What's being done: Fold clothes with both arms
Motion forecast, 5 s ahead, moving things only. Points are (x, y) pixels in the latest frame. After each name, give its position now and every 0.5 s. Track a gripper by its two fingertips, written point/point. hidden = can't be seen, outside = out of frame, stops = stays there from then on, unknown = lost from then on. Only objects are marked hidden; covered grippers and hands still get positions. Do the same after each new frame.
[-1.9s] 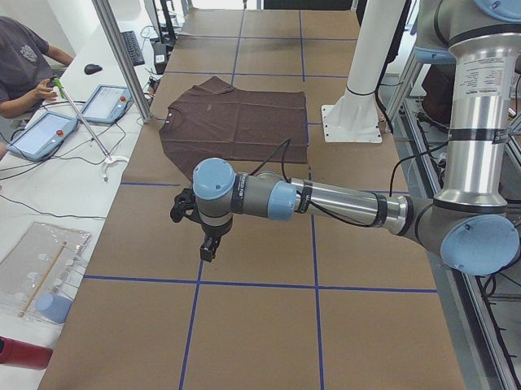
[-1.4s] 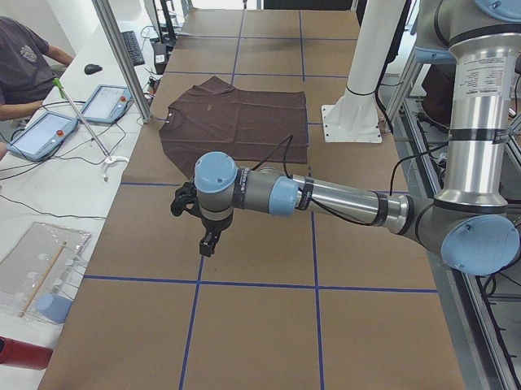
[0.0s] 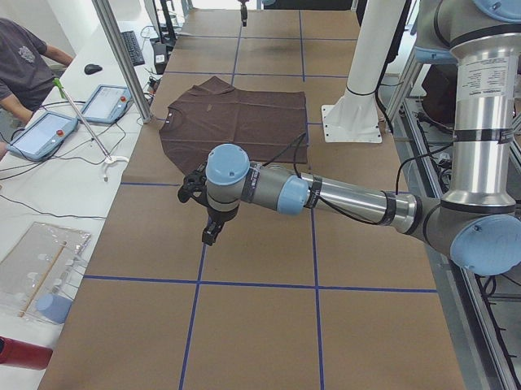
robot's left gripper: (212, 239)/(228, 214) (212, 236)/(228, 211) (214, 234)/(230, 209) (214, 234)/(230, 209) (215, 234)/(230, 209) (215, 234)/(230, 209) (215, 235)/(230, 209) (215, 234)/(230, 209) (216, 228)/(231, 203) (210, 199)/(220, 176) (188, 192)/(192, 173)
robot's right gripper: (245, 27)/(244, 22) (224, 54)/(228, 48) (213, 73)/(219, 67) (212, 79)/(218, 73) (213, 79)/(218, 75) (215, 79)/(216, 77) (211, 81)/(212, 81) (207, 97)/(207, 97) (202, 100)/(205, 98) (211, 86)/(218, 82) (228, 60)/(234, 59)

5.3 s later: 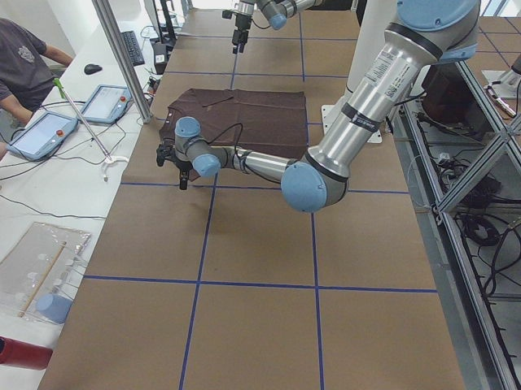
robot's left gripper: (184, 189)/(186, 172) (192, 182)/(193, 167) (194, 182)/(195, 170) (193, 180)/(194, 174) (194, 159)/(194, 159) (201, 140)/(201, 140) (199, 134)/(198, 129) (221, 126)/(219, 114) (228, 126)/(227, 114) stops
robot's right gripper: (235, 55)/(241, 54) (236, 55)/(242, 53) (236, 55)/(242, 54) (235, 55)/(241, 54) (236, 56)/(242, 54) (236, 57)/(242, 55) (239, 60)/(245, 58) (268, 76)/(274, 73) (288, 88)/(296, 84) (295, 92)/(302, 87) (298, 93)/(304, 89)

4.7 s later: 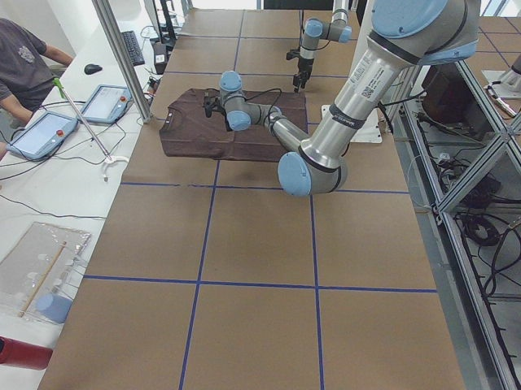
robot's left gripper: (228, 129)/(227, 117) (229, 130)/(227, 118) (229, 131)/(227, 119) (230, 133)/(229, 121) (250, 142)/(248, 129) (288, 153)/(284, 141) (305, 162)/(300, 152) (308, 163)/(303, 154) (307, 162)/(304, 156) stops

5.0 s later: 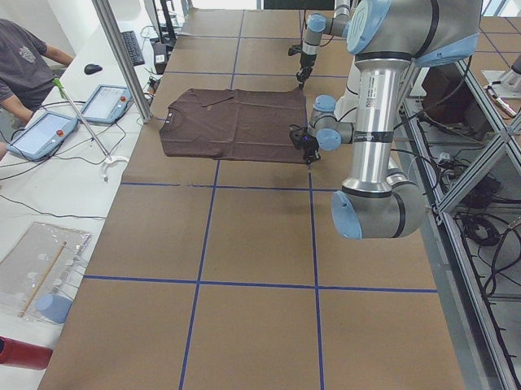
dark brown T-shirt: (234, 125) (239, 124) (244, 123) (246, 122) (236, 123) (226, 124) (218, 124) stops
robot's left gripper: (307, 164)/(305, 158) (306, 159)/(306, 159) (310, 148)/(310, 148) (320, 132)/(320, 132) (279, 123)/(279, 123) (227, 136)/(227, 136) (195, 144)/(195, 144) (185, 148)/(185, 148) (179, 151)/(179, 149) (174, 159)/(174, 150) (175, 154)/(175, 146)
robot's right gripper: (301, 88)/(301, 88) (301, 88)/(301, 88) (304, 84)/(304, 84) (307, 74)/(307, 74) (276, 74)/(276, 74) (241, 80)/(241, 79) (218, 80)/(218, 80) (210, 84)/(210, 83) (207, 85)/(208, 84) (210, 83)/(218, 80) (237, 86)/(245, 83)

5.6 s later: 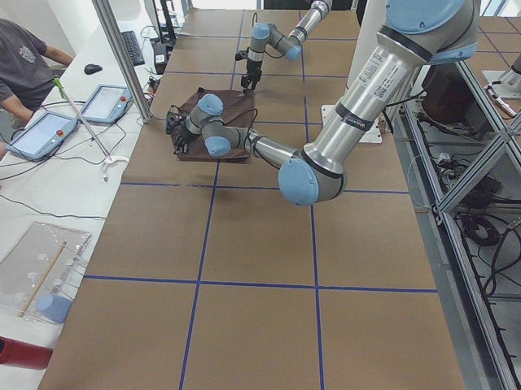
dark brown T-shirt: (216, 125) (233, 119) (250, 113) (263, 110) (272, 110) stops
robot's left gripper: (175, 153)/(176, 145) (175, 153)/(176, 144) (176, 146)/(177, 138) (194, 137)/(195, 127) (232, 130)/(229, 119) (258, 139)/(255, 128) (265, 145)/(261, 134) (265, 150)/(262, 139) (262, 148)/(261, 145) (250, 143)/(250, 143) (195, 142)/(195, 142)
robot's right gripper: (246, 94)/(253, 90) (250, 94)/(251, 93) (274, 80)/(274, 80) (314, 78)/(314, 77) (293, 68)/(300, 66) (269, 51)/(279, 51) (267, 51)/(277, 51) (266, 53)/(276, 53) (264, 55)/(274, 55) (259, 58)/(269, 58) (256, 61)/(266, 61)

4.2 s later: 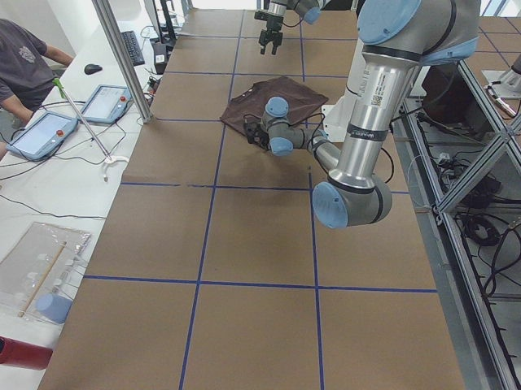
dark brown T-shirt: (275, 110) (275, 110) (275, 110) (275, 110) (275, 110) (275, 110) (273, 111) (269, 112) (264, 114) (252, 118) (235, 124)
robot's left gripper: (261, 145)/(261, 145) (234, 144)/(234, 144) (190, 139)/(190, 139) (225, 139)/(224, 134) (258, 147)/(255, 137) (267, 149)/(263, 140) (266, 150)/(264, 142) (265, 146)/(264, 146) (251, 147)/(251, 147) (200, 140)/(200, 140) (184, 124)/(184, 122)
robot's right gripper: (263, 55)/(273, 55) (257, 59)/(268, 59) (255, 61)/(266, 61) (255, 61)/(265, 61) (256, 61)/(266, 62) (256, 62)/(266, 62) (256, 63)/(267, 62) (257, 63)/(267, 63) (257, 65)/(267, 64) (256, 67)/(266, 67) (256, 78)/(266, 77)

